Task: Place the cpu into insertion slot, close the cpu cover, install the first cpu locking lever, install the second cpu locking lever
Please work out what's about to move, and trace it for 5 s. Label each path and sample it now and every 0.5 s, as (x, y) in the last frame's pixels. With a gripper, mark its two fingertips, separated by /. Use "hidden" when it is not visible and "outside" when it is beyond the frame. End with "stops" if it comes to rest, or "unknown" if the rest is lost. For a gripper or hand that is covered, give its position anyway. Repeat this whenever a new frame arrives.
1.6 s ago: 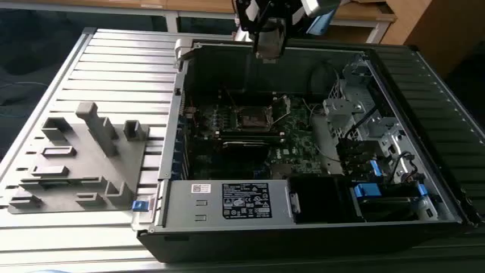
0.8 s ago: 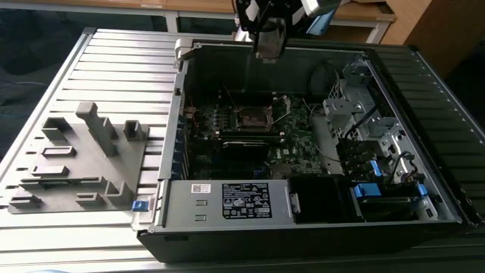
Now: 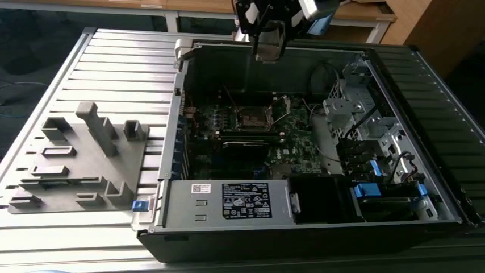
silver square CPU chip: (268, 53) (267, 53) (267, 54) (267, 54) (267, 55) (266, 58) (264, 62) (264, 64) (264, 66) (263, 69) (263, 71)
gripper: (278, 59)/(256, 58) (278, 60)/(255, 59) (277, 60)/(255, 59) (277, 60)/(255, 59) (277, 62)/(255, 60) (276, 65)/(254, 64) (274, 68)/(253, 67) (274, 70)/(253, 68) (274, 72)/(253, 71) (273, 74)/(252, 73) (273, 76)/(252, 76)

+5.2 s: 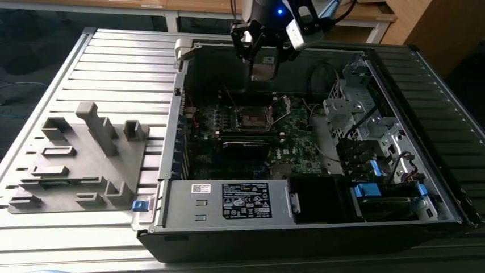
silver square CPU chip: (263, 72) (262, 73) (262, 75) (261, 77) (260, 80) (259, 84) (258, 87) (258, 89) (257, 92) (257, 94) (257, 96)
gripper: (272, 77)/(252, 77) (272, 78)/(252, 77) (272, 80)/(252, 79) (271, 82)/(251, 82) (269, 85)/(249, 85) (268, 88)/(248, 88) (268, 91)/(248, 91) (267, 94)/(248, 94) (267, 95)/(247, 95) stops

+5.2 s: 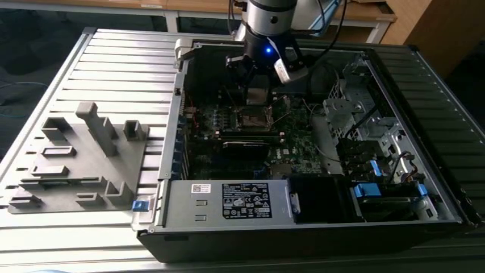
gripper: (266, 99)/(247, 99) (266, 100)/(247, 100) (266, 102)/(247, 102) (265, 104)/(247, 104) (265, 104)/(247, 104) (266, 105)/(247, 104) (266, 107)/(248, 104) stops

